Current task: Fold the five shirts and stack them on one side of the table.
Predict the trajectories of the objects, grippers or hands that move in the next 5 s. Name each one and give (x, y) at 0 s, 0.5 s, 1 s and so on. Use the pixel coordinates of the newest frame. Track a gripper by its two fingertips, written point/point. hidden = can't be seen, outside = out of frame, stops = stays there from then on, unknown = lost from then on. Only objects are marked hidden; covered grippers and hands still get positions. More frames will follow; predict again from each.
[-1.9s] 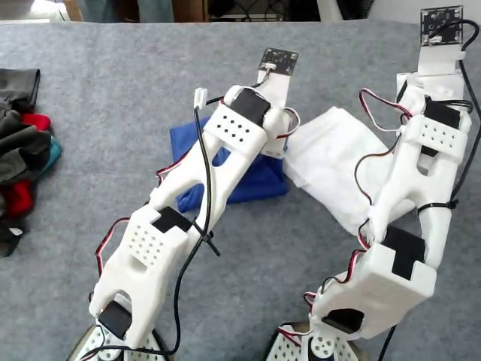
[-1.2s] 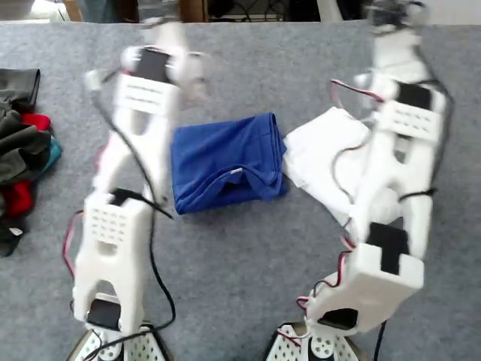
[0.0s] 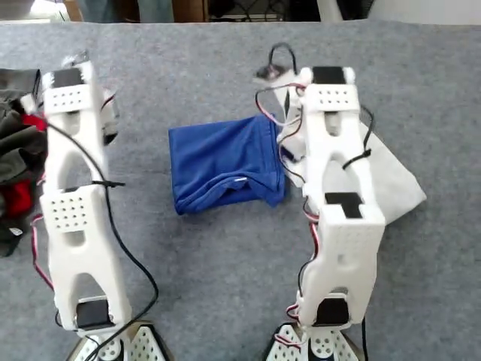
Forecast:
left gripper: (100, 146)/(110, 144) (166, 137)/(174, 136) (168, 141)/(174, 141) (165, 138)/(172, 138) (164, 137)/(172, 137) (167, 140)/(173, 140) (167, 145)/(173, 144) (162, 140)/(170, 139) (171, 171)/(178, 170) (170, 186)/(180, 187) (170, 157)/(180, 159)
right gripper: (289, 162)/(300, 153) (263, 185)/(271, 180) (280, 185)/(287, 180) (286, 163)/(293, 159) (289, 148)/(296, 144) (283, 163)/(290, 159) (275, 178)/(283, 173) (289, 139)/(296, 135) (274, 129)/(282, 126) (278, 133)/(286, 130) (293, 113)/(301, 111)

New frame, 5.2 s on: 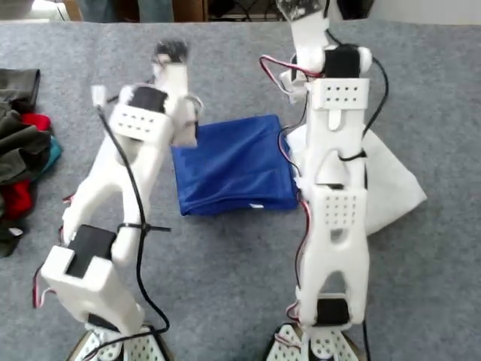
blue shirt: (233, 165) (233, 165) (233, 165) (233, 165) (232, 165) (232, 165) (231, 165) (231, 163) (228, 162) (227, 156) (270, 151)
left gripper: (170, 146)/(180, 147) (165, 146)/(173, 147) (168, 146)/(175, 146) (160, 146)/(168, 146) (137, 154)/(146, 154) (122, 166)/(132, 167) (122, 181)/(131, 182) (123, 187)/(132, 187) stops
right gripper: (298, 105)/(307, 103) (288, 165)/(296, 162) (289, 206)/(298, 202) (296, 199)/(307, 197) (283, 198)/(298, 201) (270, 197)/(288, 204) (263, 194)/(281, 204) (266, 190)/(282, 199) (268, 184)/(277, 188) (271, 162)/(277, 163) (316, 147)/(323, 149)

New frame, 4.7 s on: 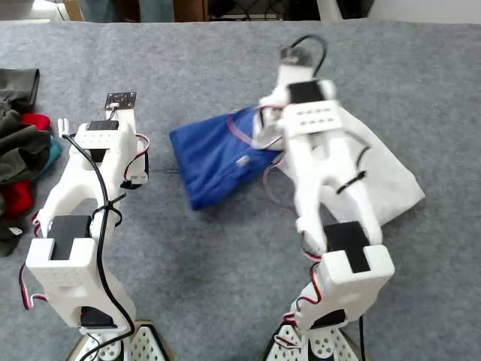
blue shirt: (228, 153) (298, 150) (324, 159) (348, 168) stops
dark gray printed shirt: (17, 149) (17, 149) (17, 149) (17, 149) (17, 149) (16, 150) (22, 147) (75, 156) (182, 218) (184, 233) (181, 229)
left gripper: (123, 187)/(132, 187) (123, 187)/(132, 187) (123, 187)/(132, 187) (123, 187)/(132, 187) (24, 170)/(45, 163) outside outside (68, 144)/(76, 143) (138, 247)/(150, 249) (53, 224)/(80, 215) (24, 228)/(51, 217)
right gripper: (273, 149)/(280, 150) (345, 146)/(352, 148) (368, 151)/(375, 153) (387, 157)/(395, 159) (378, 144)/(396, 150) (350, 142)/(372, 148) (337, 143)/(359, 147) (336, 143)/(358, 147) (311, 149)/(333, 152) (207, 179)/(229, 173) (182, 171)/(193, 167)

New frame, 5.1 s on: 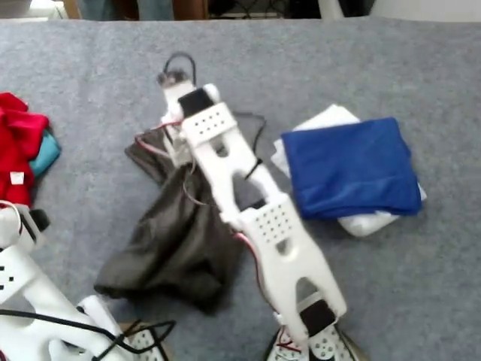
dark gray printed shirt: (180, 228) (154, 160) (179, 124) (204, 164) (211, 189) (214, 193) (208, 194) (190, 206) (170, 221) (156, 233) (165, 236)
left gripper: (21, 230)/(47, 219) (20, 233)/(41, 222) (17, 224)/(39, 214) (38, 211)/(62, 200) (98, 177)/(127, 166) (150, 160)/(183, 150) (131, 163)/(143, 159) (90, 198)/(96, 195) (49, 240)/(55, 237) (17, 272)/(24, 268) (27, 265)/(38, 259)
right gripper: (181, 167)/(189, 164) (154, 107)/(162, 102) (211, 111)/(220, 108) (248, 163)/(257, 161) (284, 232)/(292, 229) (300, 239)/(309, 236) (299, 236)/(308, 233) (273, 219)/(284, 216) (242, 197)/(255, 195) (223, 184)/(239, 181) (257, 199)/(270, 196)

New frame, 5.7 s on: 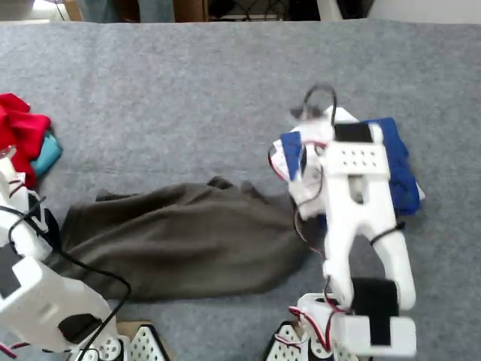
dark gray printed shirt: (178, 241) (180, 244) (182, 248) (183, 249) (185, 248) (187, 246) (193, 188) (201, 153) (207, 156) stops
left gripper: (41, 254)/(57, 246) (52, 237)/(72, 229) (64, 221)/(88, 212) (73, 211)/(96, 204) (76, 213)/(92, 208) (80, 214)/(89, 211) (78, 207)/(85, 204) (106, 172)/(121, 164) (146, 132)/(170, 118) (151, 126)/(167, 114) (147, 124)/(154, 121)
right gripper: (305, 221)/(314, 217) (277, 205)/(289, 199) (248, 190)/(264, 181) (227, 178)/(244, 169) (218, 172)/(231, 165) (209, 166)/(219, 162) (220, 121)/(228, 118) (241, 102)/(249, 99) (255, 114)/(263, 111) stops

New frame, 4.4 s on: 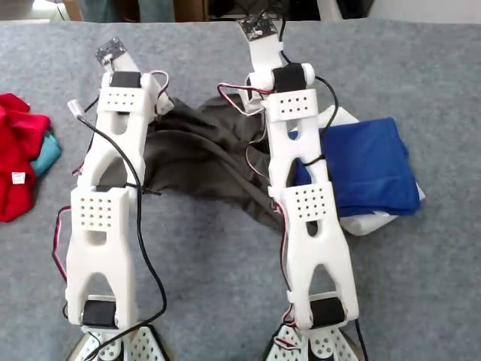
dark gray printed shirt: (208, 156) (207, 156) (207, 157) (207, 162) (208, 171) (201, 185) (195, 191) (194, 191) (198, 184) (198, 183) (195, 189)
left gripper: (152, 126)/(170, 113) (146, 125)/(153, 121) (150, 123)/(157, 120) (139, 142)/(147, 139) (107, 191)/(116, 190) (122, 243)/(130, 244) (85, 243)/(108, 247) (80, 191)/(103, 178) (87, 180)/(109, 167) (73, 143)/(84, 136) (84, 170)/(110, 161)
right gripper: (254, 114)/(262, 112) (254, 114)/(262, 112) (258, 113)/(265, 111) (260, 112)/(267, 110) (259, 112)/(267, 110) (244, 113)/(252, 111) (241, 110)/(249, 108) (247, 105)/(255, 103) (264, 88)/(271, 86) (266, 84)/(274, 82) (242, 99)/(250, 96)

